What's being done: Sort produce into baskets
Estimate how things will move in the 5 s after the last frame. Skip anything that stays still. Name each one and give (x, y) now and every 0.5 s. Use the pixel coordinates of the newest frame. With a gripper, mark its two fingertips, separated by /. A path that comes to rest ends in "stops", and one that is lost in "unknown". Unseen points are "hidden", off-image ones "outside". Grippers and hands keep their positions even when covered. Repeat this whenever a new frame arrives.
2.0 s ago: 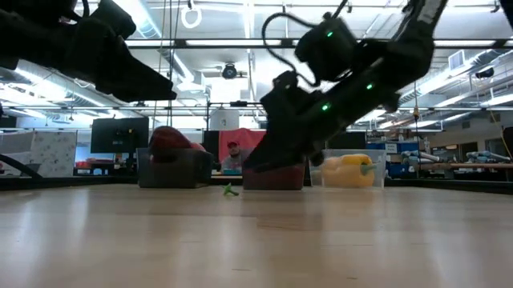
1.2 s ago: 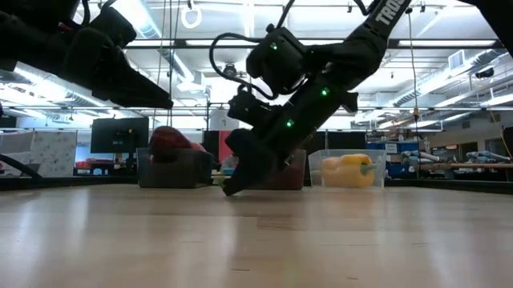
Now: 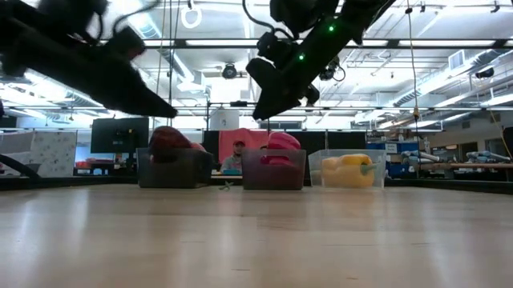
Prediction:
dark gray plastic basket: (174, 168) (174, 168) (173, 168) (171, 168) (166, 168) (161, 168) (157, 168) stops
large dark red produce: (170, 145) (170, 145) (169, 145) (168, 145) (163, 144) (157, 144) (153, 144) stops
light red produce: (193, 155) hidden hidden hidden hidden (179, 155) stops
robot's left gripper: (175, 114)/(175, 112) (224, 145)/(230, 153) (228, 173)/(235, 180) (229, 177)/(233, 180) (225, 168)/(228, 171) (231, 188)/(233, 193) (225, 189)/(225, 189) (252, 130)/(252, 130) (265, 129)/(270, 129) (221, 72)/(222, 67) (162, 49)/(161, 45)
robot's right gripper: (255, 117)/(262, 117) (266, 102)/(272, 102) (297, 114)/(303, 111) (300, 116)/(305, 113) (302, 111)/(307, 108) (302, 109)/(308, 107) (305, 110)/(308, 108) (309, 109)/(311, 108) (326, 96)/(332, 92) (308, 63)/(310, 65) (349, 18)/(349, 18)

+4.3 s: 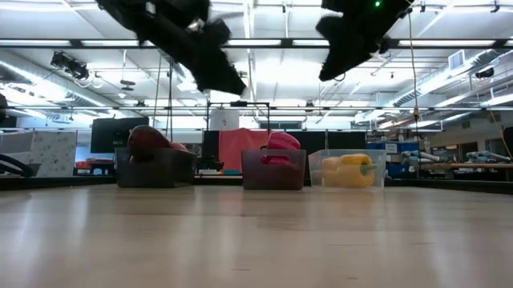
robot's left gripper: (245, 97)/(248, 92) (181, 51)/(180, 46) (154, 51)/(153, 49) (137, 36)/(137, 35) (128, 43)/(128, 42) (137, 68)/(137, 68) (133, 76)/(132, 75) (136, 82)/(136, 82) (135, 82)/(134, 82) (137, 87)/(137, 86) (137, 87)/(137, 86)
robot's right gripper: (324, 80)/(331, 78) (331, 33)/(331, 34) (360, 35)/(360, 35) (385, 56)/(385, 56) (392, 60)/(392, 60) (395, 56)/(394, 56) (399, 54)/(399, 54) (402, 61)/(402, 61) (401, 77)/(400, 80) (397, 83)/(396, 85) (397, 83)/(396, 85)

